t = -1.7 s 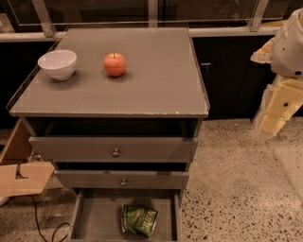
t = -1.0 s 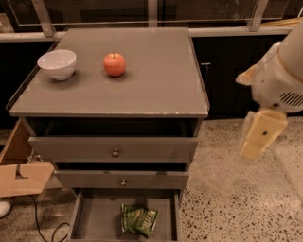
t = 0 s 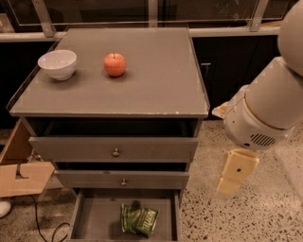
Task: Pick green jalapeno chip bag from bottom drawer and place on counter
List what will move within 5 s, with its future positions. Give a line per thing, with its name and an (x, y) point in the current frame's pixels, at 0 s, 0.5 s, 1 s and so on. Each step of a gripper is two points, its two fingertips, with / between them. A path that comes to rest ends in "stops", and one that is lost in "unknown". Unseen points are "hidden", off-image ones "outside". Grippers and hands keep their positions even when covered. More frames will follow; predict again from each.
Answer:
robot gripper with yellow fingers: (213, 112)/(223, 195) (203, 144)/(211, 230) (200, 155)/(208, 240) (185, 162)/(183, 240) (178, 168)/(174, 240) (171, 175)/(169, 240) (163, 181)/(163, 240) (159, 183)/(158, 240) (157, 181)/(154, 240) (155, 182)/(150, 240) (153, 186)/(146, 240)

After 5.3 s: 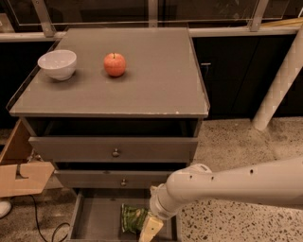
robot gripper with yellow fingers: (151, 189)/(143, 240) (152, 191)/(144, 240) (151, 192)/(143, 240) (149, 190)/(140, 238) (147, 192)/(139, 240) (147, 193)/(140, 240) (146, 192)/(140, 238) (147, 195)/(140, 239) (149, 197)/(141, 240) (146, 199)/(138, 240) (144, 200)/(136, 240)

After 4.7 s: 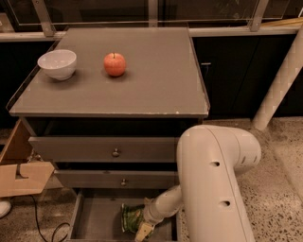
green jalapeno chip bag: (139, 220) (139, 220) (139, 220) (139, 221) (139, 221) (139, 221) (139, 221) (136, 225) (135, 226) (136, 226) (139, 226)
robot gripper with yellow fingers: (145, 199)/(137, 240) (144, 201)/(136, 240) (143, 201)/(134, 240) (141, 201)/(133, 238) (140, 202)/(133, 237) (141, 204)/(134, 238) (142, 206)/(134, 239) (138, 213)/(134, 233) (136, 217)/(134, 229) (137, 218)/(135, 227) (139, 219)/(138, 228)

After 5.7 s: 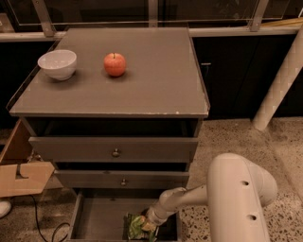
green jalapeno chip bag: (143, 227) (144, 227) (148, 227) (150, 224) (151, 219) (153, 211) (155, 207) (157, 206) (157, 206) (161, 203) (163, 200)
robot gripper with yellow fingers: (143, 220)/(143, 229) (144, 219)/(144, 229) (149, 218)/(148, 228) (151, 216)/(150, 226) (152, 211)/(151, 221) (154, 203)/(153, 213) (156, 199)/(155, 209) (159, 197)/(158, 207) (159, 198)/(158, 207) (162, 194)/(162, 204) (165, 192)/(165, 202)

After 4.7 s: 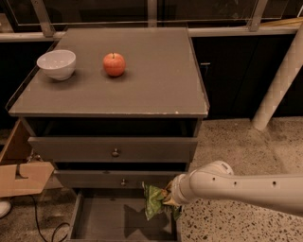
green jalapeno chip bag: (162, 201) (164, 200) (167, 197) (170, 194) (173, 191) (178, 177) (180, 165) (182, 161) (187, 151) (187, 143) (186, 132)
robot gripper with yellow fingers: (164, 193)/(163, 203) (166, 192)/(165, 202) (169, 189)/(169, 200) (173, 186)/(172, 196) (176, 182)/(176, 193) (181, 168)/(182, 179) (183, 156)/(184, 167) (185, 153)/(186, 164) (190, 142)/(192, 154) (190, 134)/(192, 146) (189, 122)/(191, 134)

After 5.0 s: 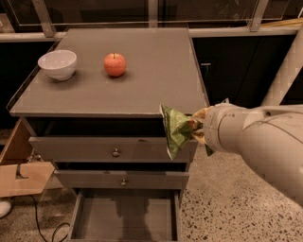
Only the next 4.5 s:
green jalapeno chip bag: (186, 132) (179, 116) (175, 103) (171, 88) (165, 81) (160, 85) (154, 88) (154, 88) (154, 86) (154, 85)
robot gripper with yellow fingers: (189, 122)/(191, 134) (183, 106)/(185, 118) (178, 93)/(181, 104) (174, 77)/(177, 89) (167, 69)/(170, 80) (161, 72)/(165, 84) (155, 75)/(159, 87) (155, 74)/(159, 89) (152, 70)/(159, 92) (151, 68)/(159, 95)

